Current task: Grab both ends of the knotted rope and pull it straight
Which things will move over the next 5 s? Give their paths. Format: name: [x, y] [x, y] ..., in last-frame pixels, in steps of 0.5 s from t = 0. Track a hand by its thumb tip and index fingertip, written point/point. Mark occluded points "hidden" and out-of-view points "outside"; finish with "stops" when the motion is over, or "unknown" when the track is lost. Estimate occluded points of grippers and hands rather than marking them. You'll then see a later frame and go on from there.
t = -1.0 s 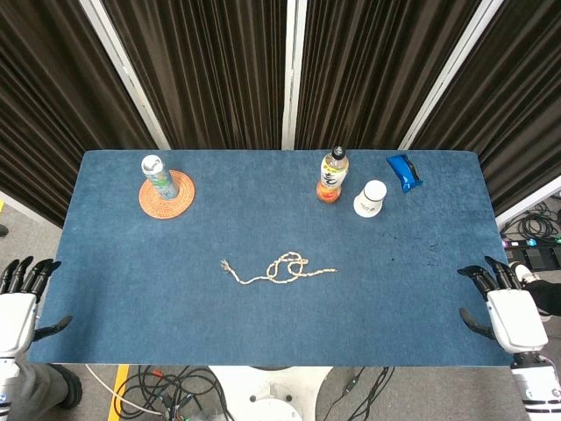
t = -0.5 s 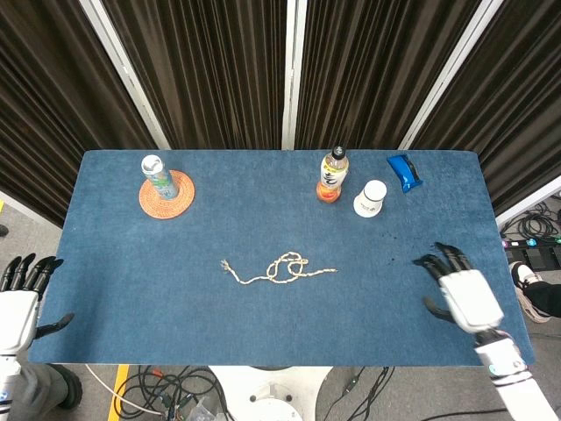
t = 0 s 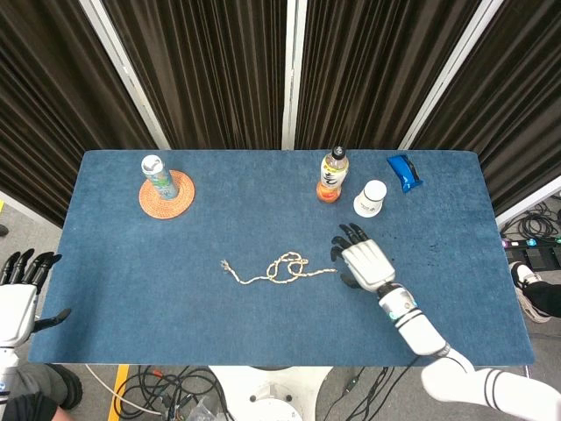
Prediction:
beige twisted rope: [280, 268] [280, 268] [280, 268] [283, 268] [291, 266] [295, 266] [296, 266] [296, 266] [297, 265] [293, 264] [302, 267]
left robot hand: [71, 310]/[61, 255] [71, 308]/[61, 254] [69, 308]/[60, 255] [103, 291]/[105, 241] [175, 283]/[186, 255] [227, 290]/[237, 273] [237, 284]/[246, 271] [239, 282]/[247, 269] [234, 279]/[241, 267] [184, 273]/[188, 261] [166, 276]/[170, 266]
right robot hand: [341, 275]/[333, 260] [323, 274]/[316, 264] [314, 271]/[310, 266] [326, 267]/[323, 261] [348, 254]/[345, 249] [356, 251]/[353, 246] [358, 252]/[355, 246] [359, 252]/[357, 246] [366, 251]/[362, 246] [406, 253]/[404, 247] [433, 262]/[431, 257]

